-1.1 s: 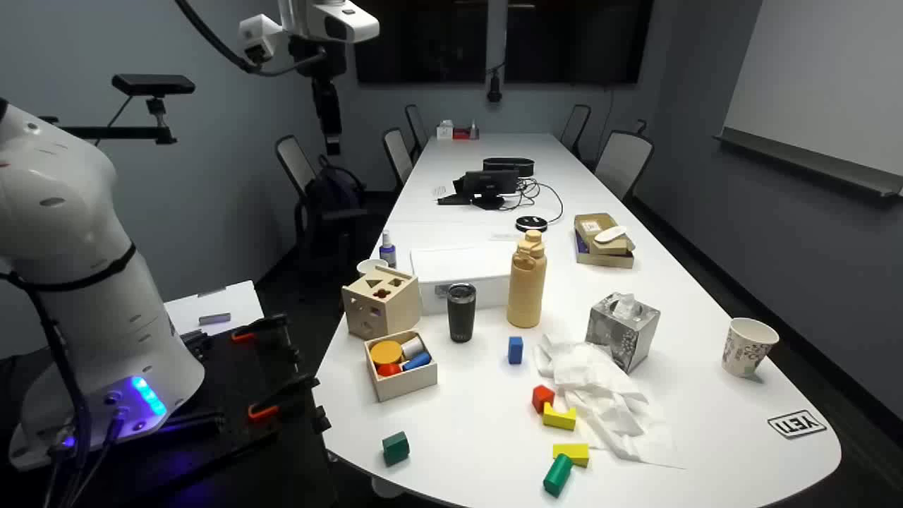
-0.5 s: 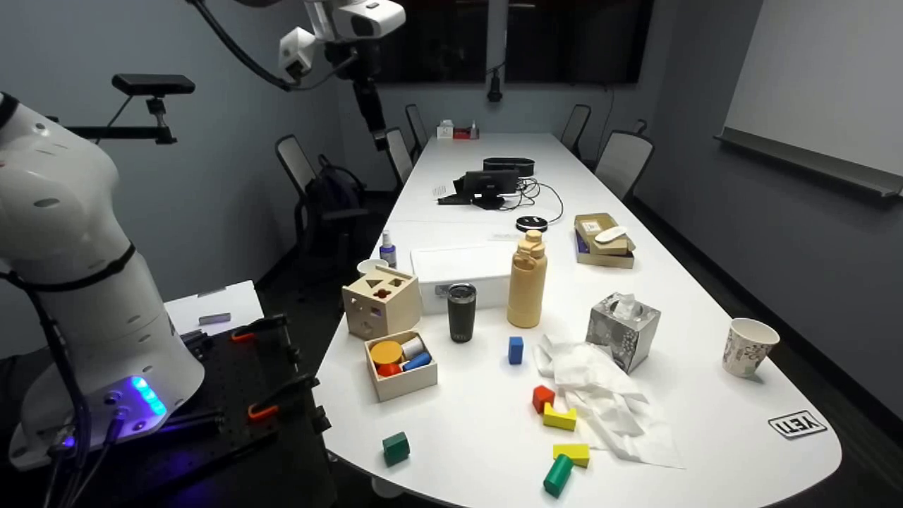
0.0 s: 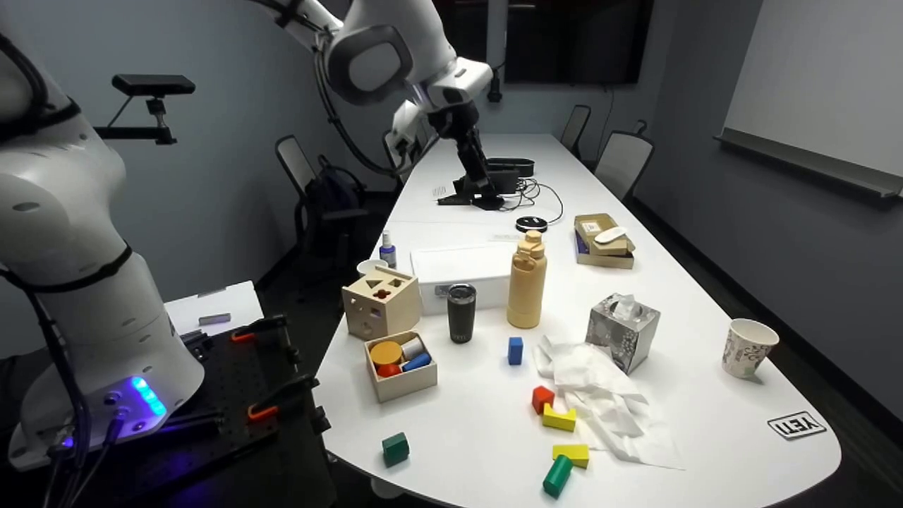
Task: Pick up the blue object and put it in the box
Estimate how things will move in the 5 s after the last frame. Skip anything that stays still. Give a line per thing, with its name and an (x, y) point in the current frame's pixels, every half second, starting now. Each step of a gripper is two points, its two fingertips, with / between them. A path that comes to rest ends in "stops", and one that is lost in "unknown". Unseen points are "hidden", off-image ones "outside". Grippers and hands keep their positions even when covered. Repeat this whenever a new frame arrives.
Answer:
blue rectangular block: (515, 350) (515, 350) (515, 350) (515, 350) (515, 350) (515, 350) (515, 350) (515, 350) (516, 339) (495, 298) (450, 252)
gripper: (489, 189)/(483, 166) (543, 278)/(539, 255) (537, 309)/(536, 287) (528, 335)/(529, 314) (513, 348)/(513, 327) (514, 347)/(512, 326) (516, 356)/(512, 336) (520, 356)/(517, 344) (520, 348)/(518, 340) (514, 299)/(511, 292) (462, 253)/(455, 246)

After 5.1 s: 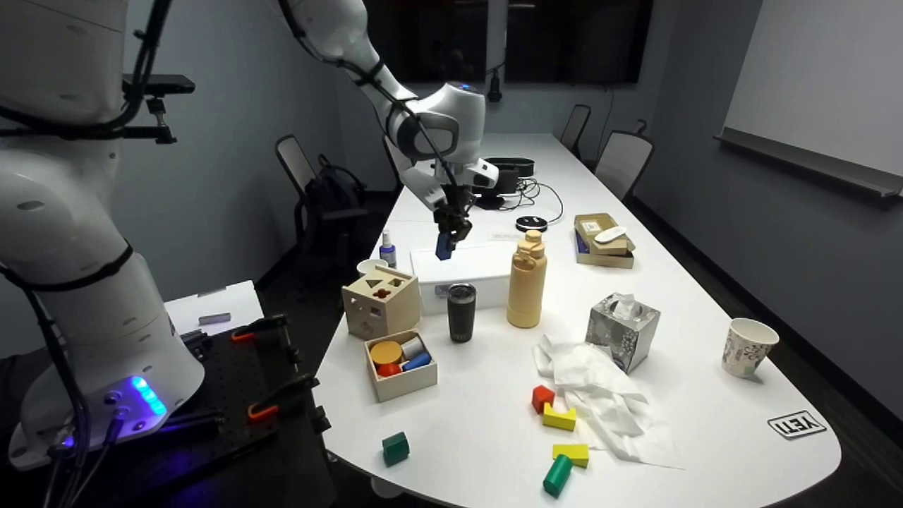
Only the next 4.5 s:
blue rectangular block: (444, 246) (397, 260) (385, 265) (389, 268) (392, 272) (393, 272) (397, 273) (398, 274) hidden hidden
gripper: (454, 250)/(447, 243) (405, 264)/(395, 258) (393, 269)/(383, 263) (399, 271)/(388, 267) (400, 275)/(390, 271) (402, 273)/(391, 270) (405, 274)/(394, 271) (406, 276)/(394, 273) (417, 272)/(390, 264) (434, 264)/(406, 258)

